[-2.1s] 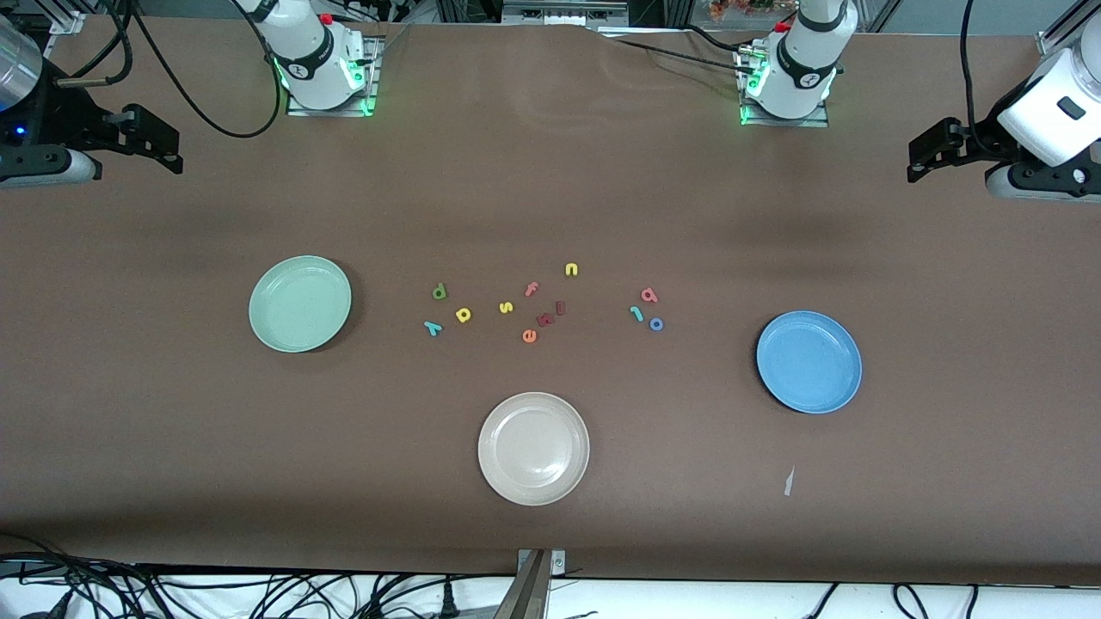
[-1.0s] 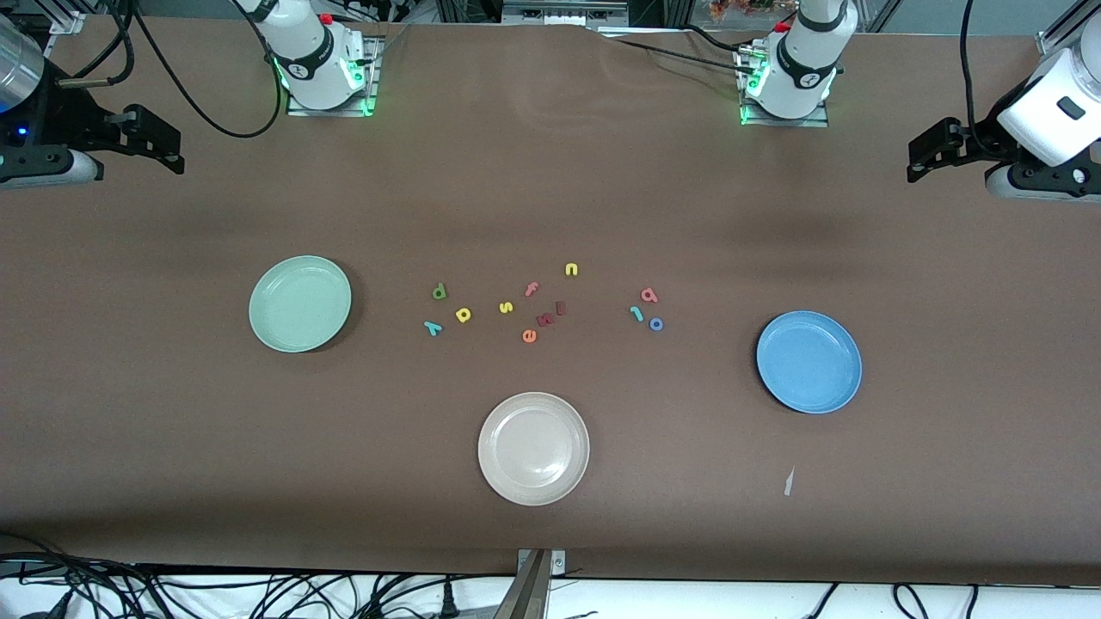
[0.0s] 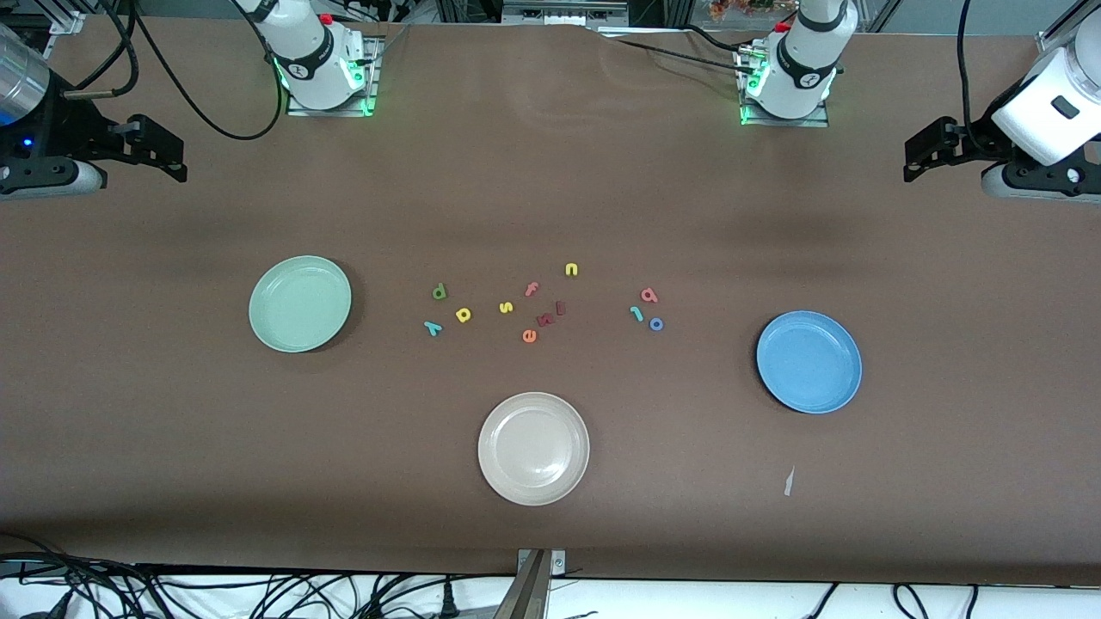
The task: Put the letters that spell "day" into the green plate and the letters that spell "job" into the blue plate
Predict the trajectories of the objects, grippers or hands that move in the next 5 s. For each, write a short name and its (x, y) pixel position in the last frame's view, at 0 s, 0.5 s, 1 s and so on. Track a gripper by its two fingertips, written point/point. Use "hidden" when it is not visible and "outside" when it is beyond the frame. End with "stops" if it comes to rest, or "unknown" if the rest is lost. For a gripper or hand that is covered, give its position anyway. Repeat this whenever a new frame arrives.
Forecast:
robot's left gripper: (906, 175)/(978, 180) (905, 176)/(976, 181) (909, 202)/(980, 207) (905, 208)/(976, 213) (906, 208)/(976, 213) (906, 208)/(976, 213) (910, 209)/(981, 213) (909, 210)/(980, 215) (910, 210)/(981, 215) (910, 210)/(981, 215) (900, 214)/(970, 219)
robot's right gripper: (109, 182)/(182, 176) (109, 182)/(182, 177) (110, 182)/(182, 177) (110, 182)/(183, 177) (110, 182)/(183, 177) (110, 182)/(183, 177) (113, 184)/(185, 178) (113, 184)/(186, 178) (113, 184)/(186, 178) (128, 191)/(197, 184) (187, 237)/(251, 229)

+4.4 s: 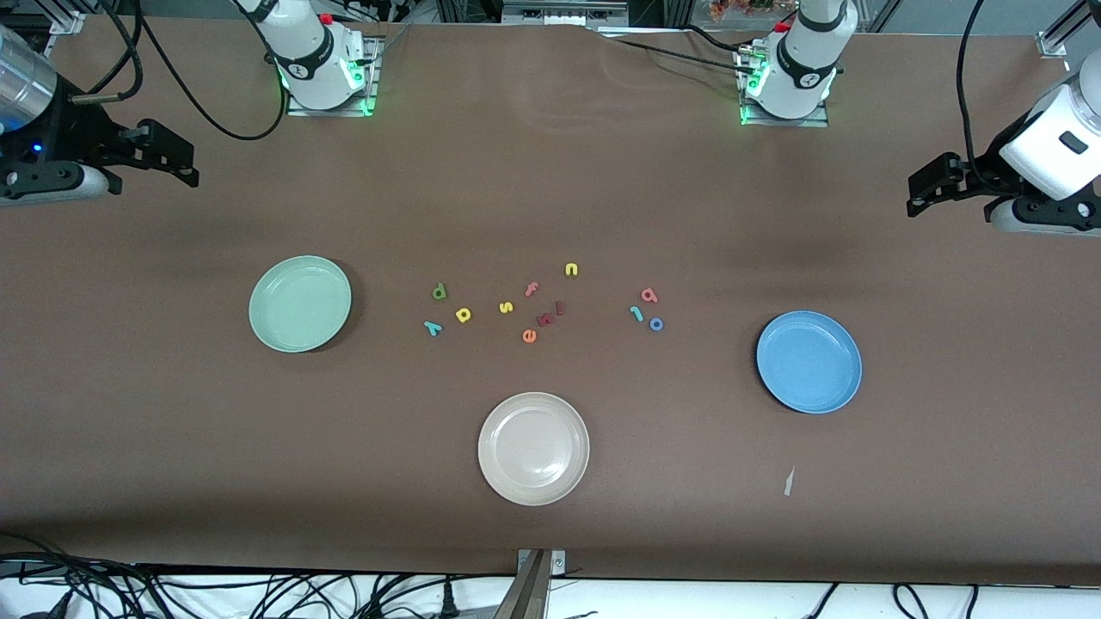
robot's left gripper: (910, 210)/(981, 215) (903, 213)/(973, 218) (840, 241)/(903, 251) (774, 296)/(830, 302) (675, 334)/(723, 322) (631, 329)/(672, 310) (640, 328)/(663, 317) (641, 326)/(662, 316) (646, 324)/(662, 316) (649, 325)/(660, 319) (673, 334)/(685, 329)
robot's right gripper: (124, 189)/(194, 182) (175, 230)/(240, 222) (282, 269)/(344, 261) (379, 305)/(435, 294) (389, 299)/(438, 289) (406, 300)/(451, 288) (404, 328)/(448, 317) (401, 332)/(444, 320) (406, 331)/(449, 319) (413, 332)/(449, 321) (417, 333)/(444, 325)

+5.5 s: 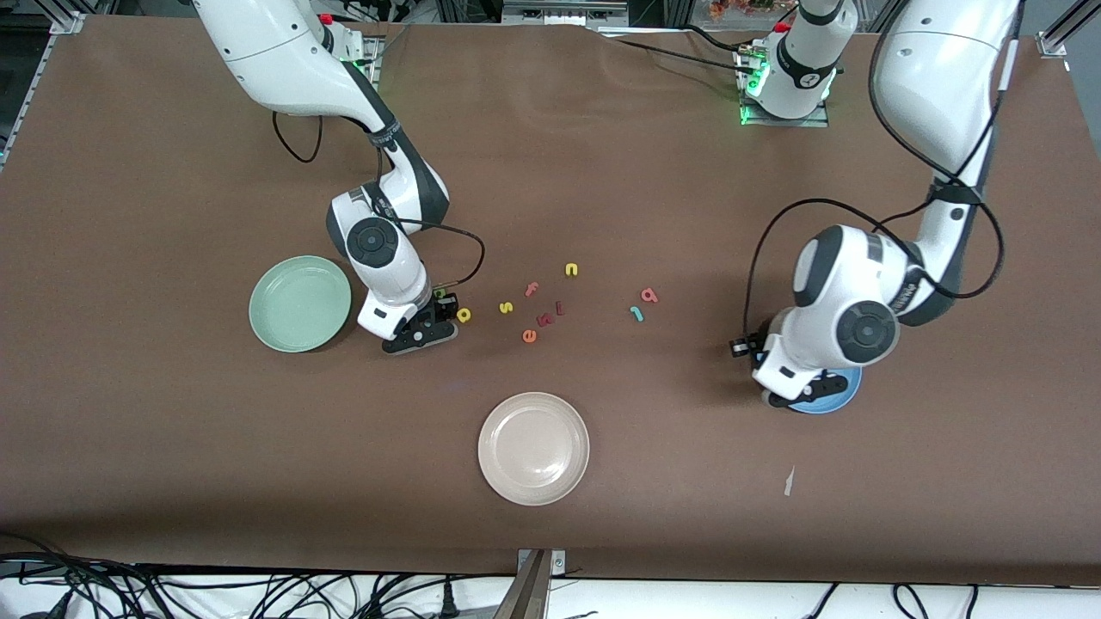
robot's left gripper: (743, 343)/(757, 339) (805, 350)/(818, 350) (793, 352)/(807, 353) (783, 355)/(825, 358) (744, 340)/(791, 340) (659, 320)/(705, 306) (612, 316)/(649, 301) (626, 314)/(647, 306) (627, 315)/(644, 309) (631, 314)/(637, 312) (641, 322)/(647, 320)
robot's right gripper: (419, 333)/(443, 326) (423, 333)/(440, 328) (426, 332)/(437, 329) (422, 335)/(434, 331) (382, 325)/(394, 321) (292, 290)/(304, 285) (271, 289)/(304, 273) (338, 285)/(379, 271) (416, 296)/(453, 281) (424, 299)/(460, 285) (423, 301)/(456, 288)

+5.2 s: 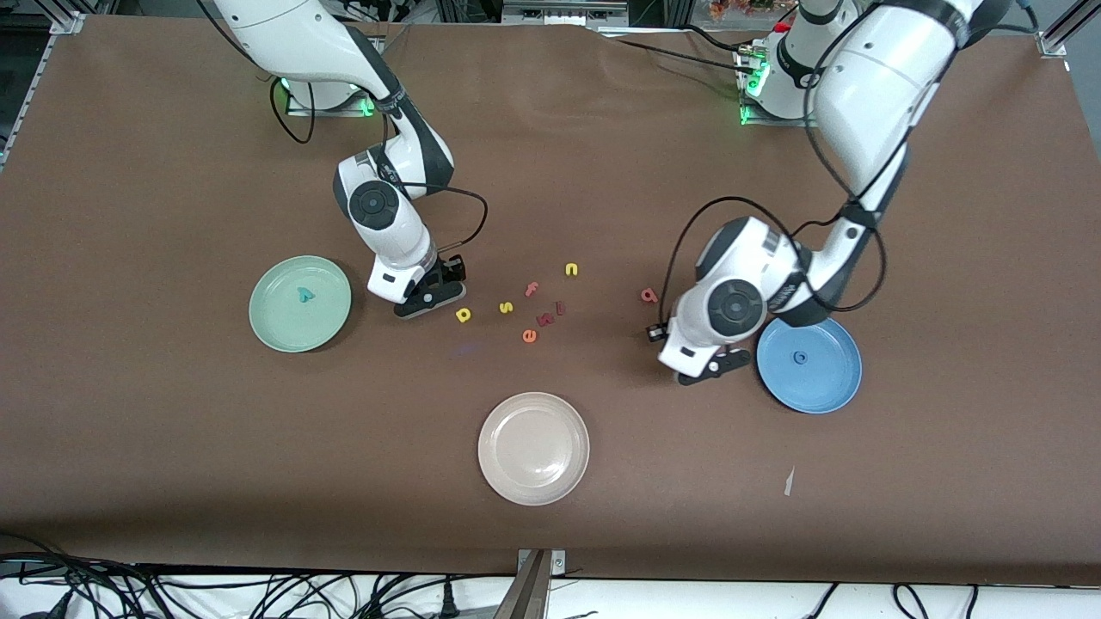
robot's left gripper: (668, 326)/(674, 324) (748, 332)/(755, 331) (808, 339)/(815, 340) (810, 343)/(816, 343) (800, 346)/(836, 350) (746, 332)/(793, 331) (682, 315)/(728, 303) (649, 309)/(690, 292) (636, 299)/(674, 283) (637, 296)/(665, 285) (639, 296)/(657, 288)
robot's right gripper: (426, 300)/(454, 289) (434, 299)/(445, 294) (419, 302)/(431, 298) (321, 298)/(334, 291) (300, 303)/(333, 283) (363, 309)/(406, 288) (423, 320)/(465, 301) (443, 334)/(482, 313) (441, 329)/(475, 310) (451, 326)/(476, 312) (457, 323)/(470, 316)

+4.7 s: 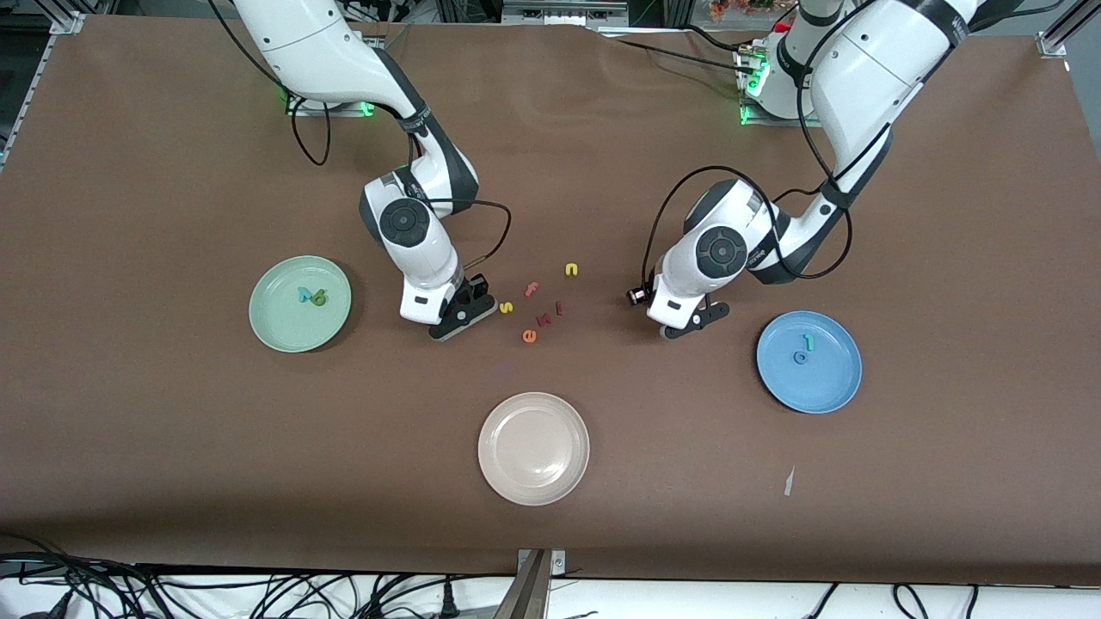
robot's left gripper: (636, 297)/(662, 286) (639, 296)/(658, 288) (644, 296)/(656, 291) (649, 300)/(660, 295) (695, 307)/(709, 303) (768, 334)/(782, 333) (772, 344)/(786, 345) (769, 345)/(795, 348) (769, 351)/(817, 356) (809, 309)/(871, 314) (853, 280)/(921, 282)
robot's right gripper: (453, 325)/(474, 313) (458, 323)/(469, 317) (398, 327)/(411, 319) (294, 303)/(307, 293) (257, 301)/(294, 277) (197, 287)/(251, 264) (123, 232)/(190, 213) (114, 202)/(183, 189) stops

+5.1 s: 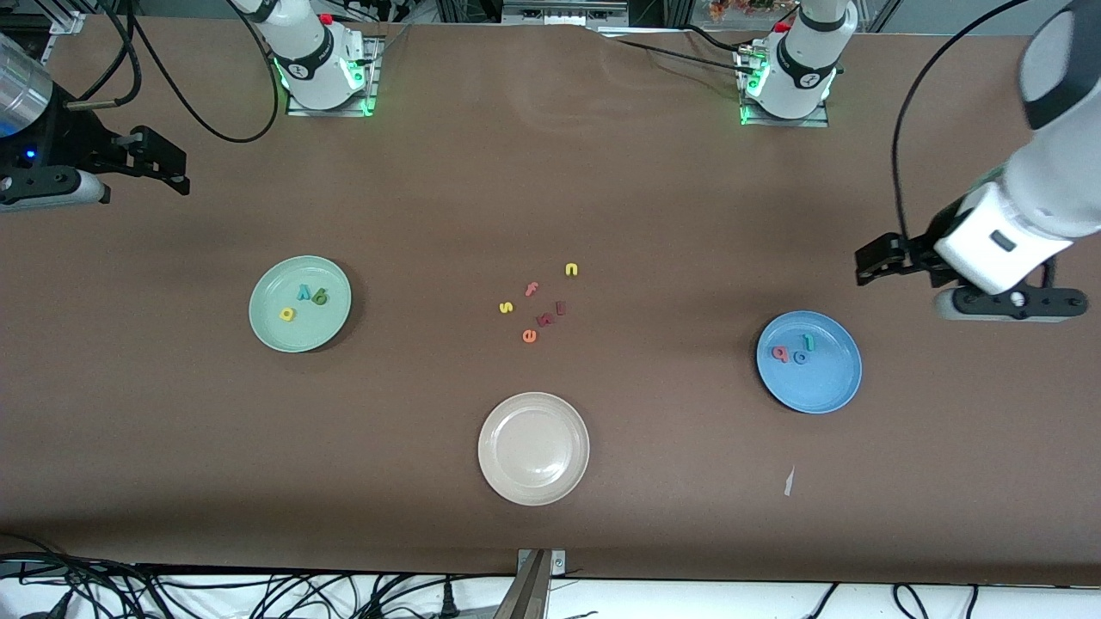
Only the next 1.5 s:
robot's left gripper: (862, 276)/(931, 278) (887, 254)/(957, 258) (889, 231)/(958, 233) (896, 228)/(965, 229)

